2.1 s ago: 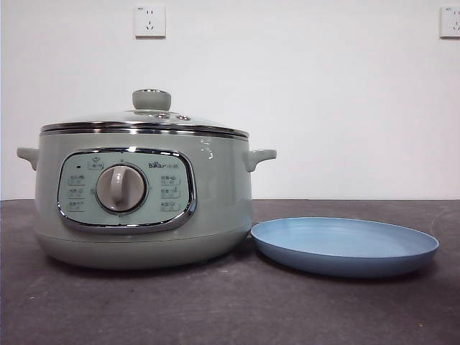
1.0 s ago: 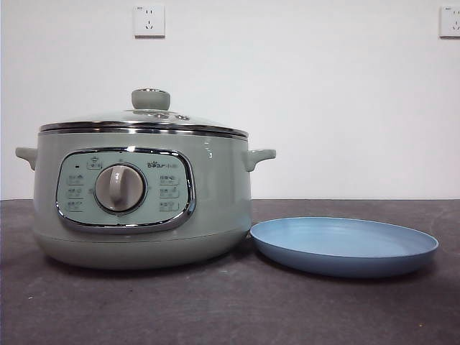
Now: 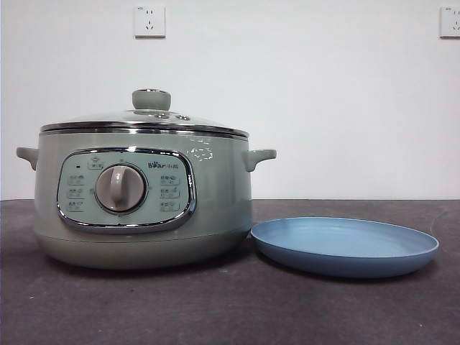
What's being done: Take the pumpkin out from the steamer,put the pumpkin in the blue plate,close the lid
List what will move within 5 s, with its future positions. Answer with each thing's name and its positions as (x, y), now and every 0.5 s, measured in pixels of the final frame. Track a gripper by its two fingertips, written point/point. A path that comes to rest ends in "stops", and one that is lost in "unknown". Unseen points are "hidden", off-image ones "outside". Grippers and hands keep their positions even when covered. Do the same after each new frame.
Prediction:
glass lid with knob: (144, 118) (144, 118) (144, 118) (144, 118) (144, 118) (136, 98) (121, 63) hidden hidden hidden hidden
left gripper: outside outside outside (129, 100)/(175, 88) (134, 107)/(176, 100) (130, 80)/(161, 79) (113, 40)/(145, 38) outside outside outside outside
right gripper: outside outside outside outside outside outside outside (166, 29)/(226, 60) (120, 139)/(181, 143) (130, 156)/(187, 153) (214, 89)/(273, 81)

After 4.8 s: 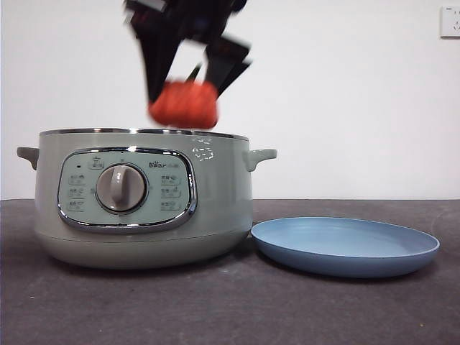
glass lid with knob: hidden hidden hidden hidden hidden hidden (111, 56) (146, 112) (146, 118) stops
orange pumpkin: (184, 103) (351, 64) (377, 141) (360, 196) (350, 228) stops
left gripper: outside outside outside outside outside outside (107, 27)/(139, 28) (141, 96)/(172, 94) (139, 103)/(171, 101) (134, 102)/(175, 92) (91, 10)/(101, 6)
right gripper: (153, 103)/(211, 98) (317, 67)/(379, 53) (340, 142)/(410, 132) (324, 197)/(389, 187) (314, 230)/(378, 220) (320, 188)/(379, 188) (363, 49)/(423, 67) (405, 0)/(452, 7) (406, 0)/(453, 6) (406, 0)/(453, 6) outside

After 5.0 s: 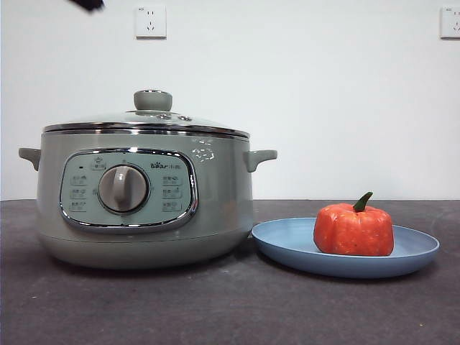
right gripper: outside outside (368, 70)/(459, 65) (373, 78)/(459, 72) (373, 78)/(459, 72) (373, 78)/(459, 72) (379, 85)/(459, 78) outside outside outside outside

